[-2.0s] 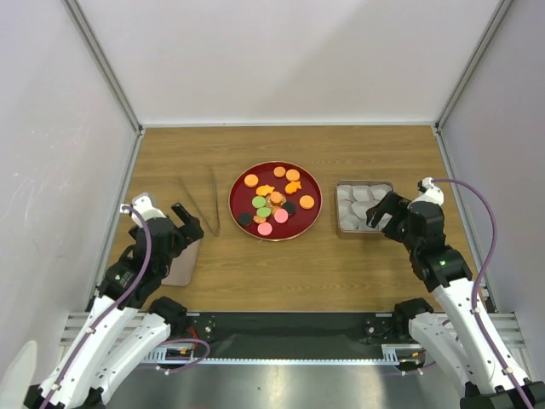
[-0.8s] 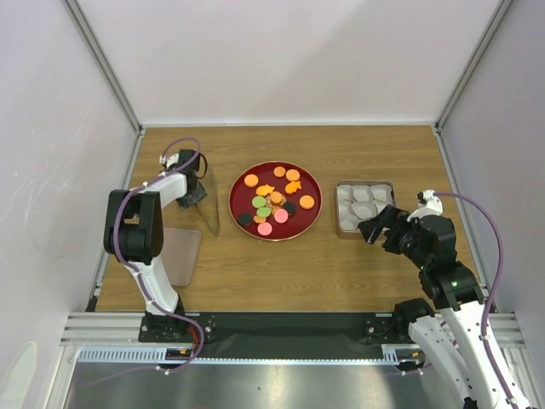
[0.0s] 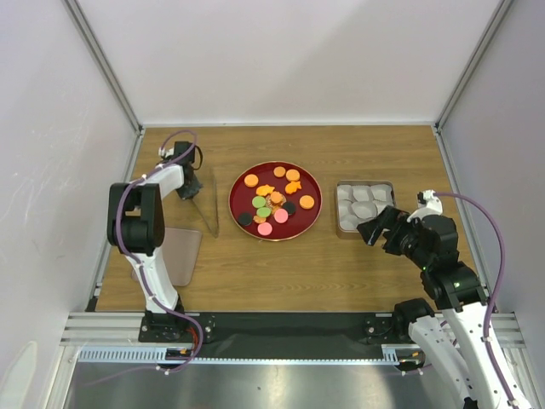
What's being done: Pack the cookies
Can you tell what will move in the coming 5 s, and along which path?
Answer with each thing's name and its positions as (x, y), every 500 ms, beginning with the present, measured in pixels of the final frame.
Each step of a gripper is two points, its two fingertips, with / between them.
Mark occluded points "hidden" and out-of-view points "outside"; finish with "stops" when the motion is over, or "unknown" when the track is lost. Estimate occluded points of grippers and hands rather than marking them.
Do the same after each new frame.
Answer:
metal tongs: (204, 203) (209, 169) (261, 183) (260, 179) (265, 180) (267, 177) (267, 176) (265, 176) (264, 176) (269, 177) (294, 177)
robot's left gripper: (190, 196)/(190, 196) (197, 158)/(197, 158) (262, 169)/(262, 169) (266, 162)/(266, 162) (275, 165)/(275, 165) (278, 161)/(278, 161) (273, 159)/(273, 159) (270, 158)/(270, 158) (270, 157)/(270, 157) (272, 157)/(267, 156) (252, 158)/(252, 152)
robot's right gripper: (358, 226)/(383, 233) (345, 219)/(366, 220) (298, 223)/(310, 214) (273, 218)/(284, 207) (272, 213)/(283, 201) (261, 203)/(273, 191) (258, 200)/(268, 190) (254, 201)/(263, 192) (255, 199)/(263, 192) (261, 199)/(269, 193) (285, 197)/(296, 191)

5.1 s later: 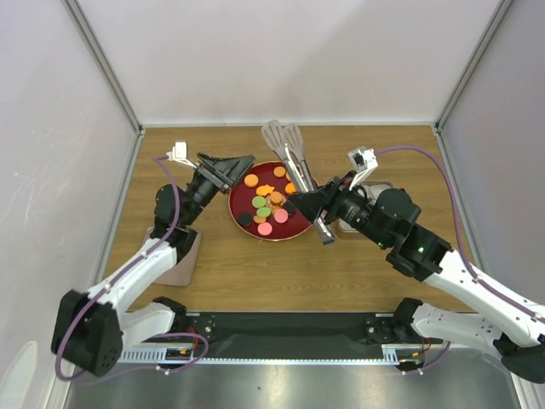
metal tongs: (298, 176) (317, 183) (310, 208) (314, 213) (315, 217) (313, 218) (315, 215) (333, 196) (352, 202) stops
round orange cookie: hidden (307, 202) hidden (307, 202) (307, 202) hidden hidden (324, 170) hidden hidden hidden
robot's left gripper: (251, 162)/(252, 156) (225, 196)/(239, 196) (207, 227)/(223, 231) stops
robot's right gripper: (289, 196)/(302, 190) (306, 195)/(323, 191) (303, 219)/(316, 215) (310, 222)/(324, 220) (311, 228)/(325, 225) (310, 230)/(323, 227) (312, 227)/(322, 224) (330, 205)/(340, 204) (348, 210)/(358, 211) stops

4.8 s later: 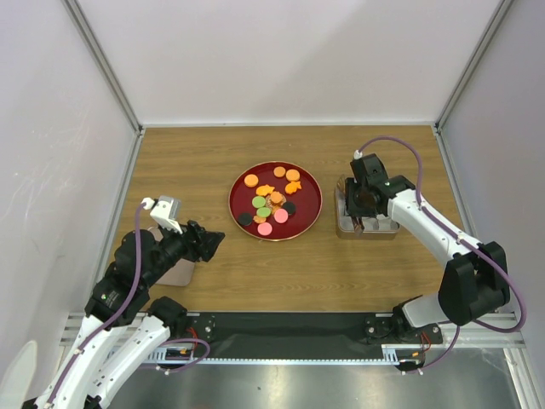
metal tongs: (351, 205) (351, 207) (351, 208) (351, 208) (351, 207) (334, 202) (299, 234) (292, 235) (287, 235) stops
robot's right gripper: (347, 213)/(357, 214) (348, 215)/(357, 215) (348, 216)/(358, 217) (347, 216)/(359, 217) (346, 216)/(360, 216) (326, 213)/(339, 211) (297, 248)/(311, 242) (291, 246)/(304, 238) (288, 247)/(300, 238) (290, 245)/(300, 236) (290, 242)/(298, 236)

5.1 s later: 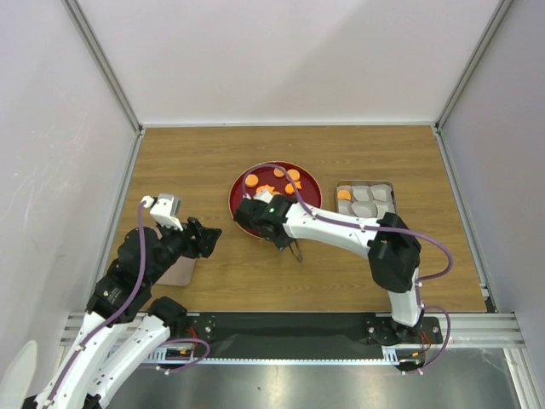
metal tongs: (287, 230) (317, 212) (359, 204) (369, 208) (369, 209) (368, 209) (367, 208) (350, 202) (308, 223) (304, 223) (307, 218)
robot's right gripper: (290, 240)/(298, 233) (308, 221)/(318, 217) (363, 213)/(373, 213) (363, 216)/(373, 217) (363, 216)/(373, 217) (362, 215)/(374, 216) (361, 215)/(375, 216) (335, 212)/(349, 211) (302, 236)/(316, 233) (298, 234)/(311, 231) (300, 231)/(310, 229)

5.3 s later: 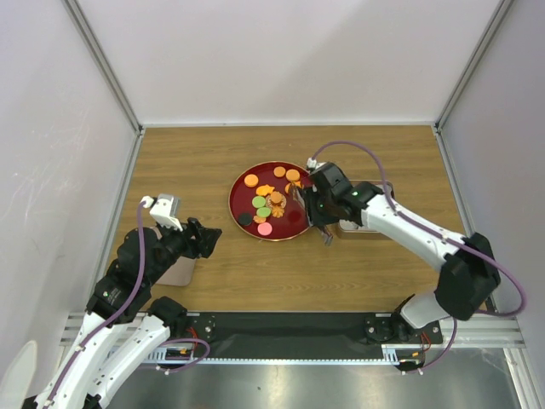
metal tongs: (311, 213) (360, 205) (384, 208) (384, 209) (384, 210) (374, 207) (317, 222) (279, 237) (275, 239) (275, 238) (278, 232)
black sandwich cookie: (298, 193) (354, 184) hidden hidden hidden hidden (381, 195) stops
robot's right gripper: (308, 222)/(317, 220) (363, 206)/(374, 207) (377, 216)/(387, 218) (378, 217)/(388, 219) (376, 218)/(389, 220) (374, 215)/(388, 218) (299, 235)/(311, 231) (274, 251)/(286, 246) (272, 250)/(284, 244) (274, 248)/(285, 243) (276, 244)/(282, 242)

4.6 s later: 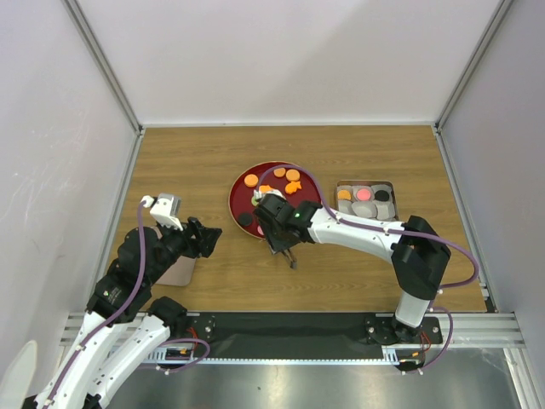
metal tongs: (275, 238) (279, 231) (296, 215) (339, 213) (361, 227) (358, 229) (355, 228) (347, 218) (310, 227) (289, 231) (283, 228)
orange swirl cookie: hidden (264, 206) (280, 189) (324, 185) (349, 200) (347, 203) (347, 206) hidden hidden hidden hidden
robot's right gripper: (275, 247)/(285, 243) (277, 243)/(282, 241) (289, 224)/(294, 223) (338, 217)/(344, 217) (357, 236)/(363, 236) (353, 235)/(358, 236) (351, 235)/(361, 235) (349, 227)/(359, 227) (300, 239)/(312, 236) (280, 236)/(293, 231) (279, 235)/(292, 229)

